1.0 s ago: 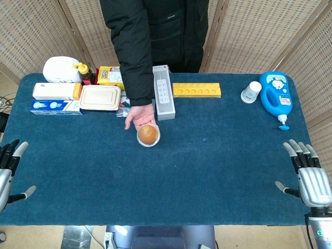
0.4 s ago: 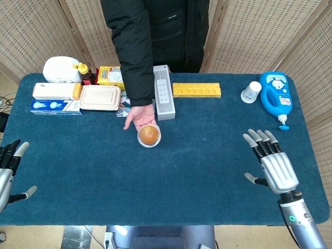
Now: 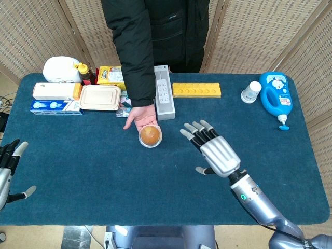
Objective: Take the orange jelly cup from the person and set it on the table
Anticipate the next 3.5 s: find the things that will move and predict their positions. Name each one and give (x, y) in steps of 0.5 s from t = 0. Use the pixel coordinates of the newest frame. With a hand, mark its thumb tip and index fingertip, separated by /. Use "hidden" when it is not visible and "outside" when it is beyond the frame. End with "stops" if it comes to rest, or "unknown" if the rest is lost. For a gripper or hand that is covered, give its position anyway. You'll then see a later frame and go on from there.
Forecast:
orange jelly cup: (150, 136) (151, 136) (153, 136) (157, 134) (174, 136) (200, 142) (202, 148) (202, 148)
left robot hand: (35, 187)/(27, 142) (32, 186)/(22, 141) (31, 184)/(20, 139) (32, 183)/(22, 139) (34, 185)/(25, 140) (35, 187)/(28, 142) (37, 187)/(29, 142) (38, 188)/(31, 143)
right robot hand: (196, 168)/(181, 130) (165, 153)/(150, 118) (159, 148)/(150, 122) (161, 143)/(155, 118) (178, 146)/(173, 120) (203, 150)/(200, 127) (206, 157)/(199, 123) (239, 164)/(238, 126)

